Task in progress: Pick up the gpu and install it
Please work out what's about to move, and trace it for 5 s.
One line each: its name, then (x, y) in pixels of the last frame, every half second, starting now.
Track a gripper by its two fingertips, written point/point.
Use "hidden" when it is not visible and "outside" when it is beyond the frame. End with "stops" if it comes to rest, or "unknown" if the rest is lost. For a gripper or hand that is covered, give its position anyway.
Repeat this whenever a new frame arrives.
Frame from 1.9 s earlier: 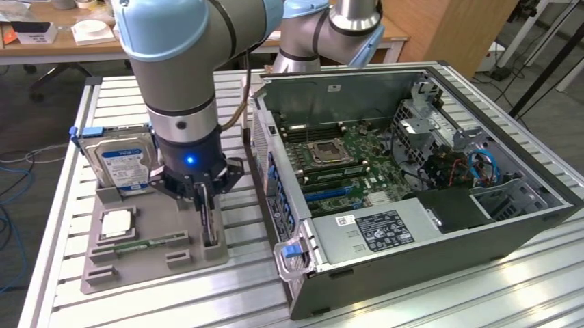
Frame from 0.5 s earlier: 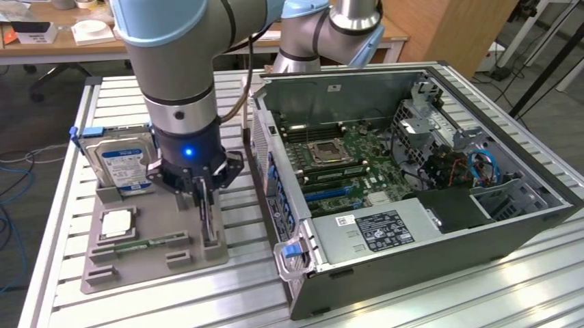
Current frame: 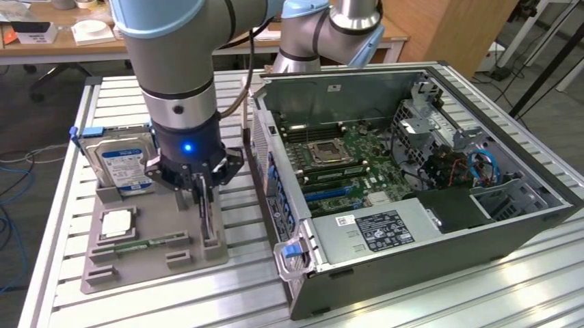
graphics card: (205, 206) (205, 203) (204, 200) (203, 198) (203, 198) (203, 197) (203, 196) (202, 194) (202, 193) (202, 191) (201, 188)
black two-finger gripper: (196, 202)/(212, 200) (196, 200)/(211, 198) (195, 197)/(211, 195) (194, 195)/(211, 193) (194, 195)/(211, 193) (194, 195)/(211, 193) (194, 193)/(210, 191) (193, 191)/(210, 190) (193, 190)/(209, 188) (193, 188)/(209, 186) (192, 185)/(209, 183)

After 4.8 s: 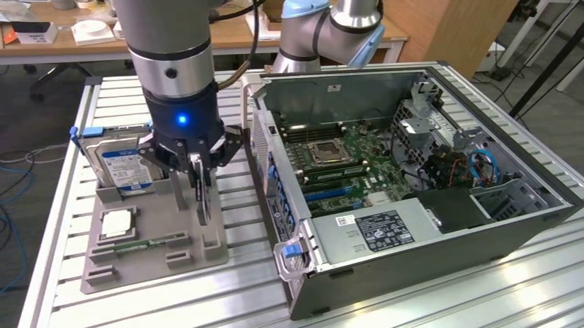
graphics card: (202, 190) (201, 185) (200, 180) (199, 176) (198, 171) (197, 166) (196, 161) (195, 155) (194, 149) (193, 142) (192, 138)
black two-finger gripper: (193, 187)/(209, 185) (191, 182)/(208, 180) (190, 178)/(207, 176) (190, 173)/(207, 171) (189, 169)/(206, 167) (188, 164)/(206, 162) (187, 159)/(205, 157) (186, 154)/(204, 152) (185, 147)/(203, 145) (184, 141)/(202, 139) (183, 138)/(201, 136)

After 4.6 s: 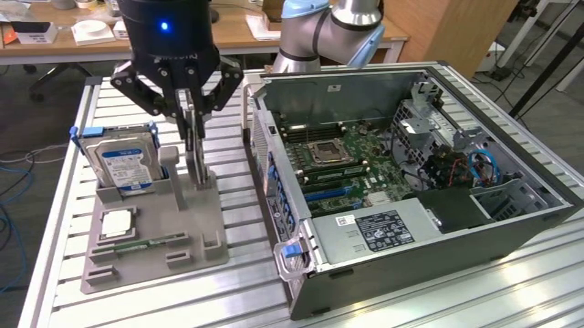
graphics card: (193, 140) (192, 138) (192, 136) (192, 133) (192, 131) (193, 130) (196, 130) (198, 129) (201, 129) (205, 128) (208, 128)
black two-finger gripper: (183, 139)/(202, 138) (183, 137)/(201, 135) (182, 135)/(201, 133) (181, 133)/(201, 131) (181, 131)/(201, 129) (182, 130)/(202, 128) (185, 130)/(205, 128) (188, 129)/(208, 128) (191, 129)/(211, 128) (194, 129)/(215, 127) (198, 128)/(218, 127)

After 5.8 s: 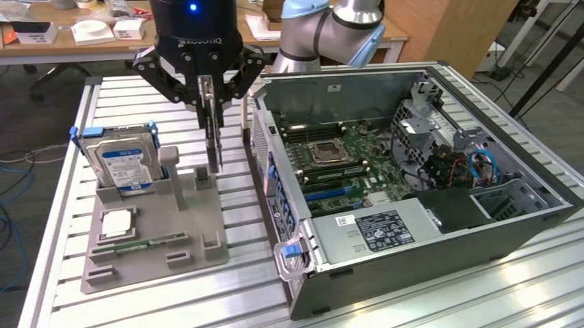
graphics card: (212, 127) (214, 126) (216, 126) (218, 126) (220, 126) (223, 125) (227, 125) (231, 125) (234, 124) (237, 124) (240, 124)
black two-finger gripper: (202, 128)/(222, 127) (204, 128)/(224, 126) (205, 128)/(226, 126) (207, 128)/(228, 126) (210, 127)/(230, 126) (213, 127)/(232, 125) (216, 127)/(235, 125) (220, 127)/(239, 125) (223, 126)/(242, 124) (226, 126)/(246, 124) (229, 126)/(248, 124)

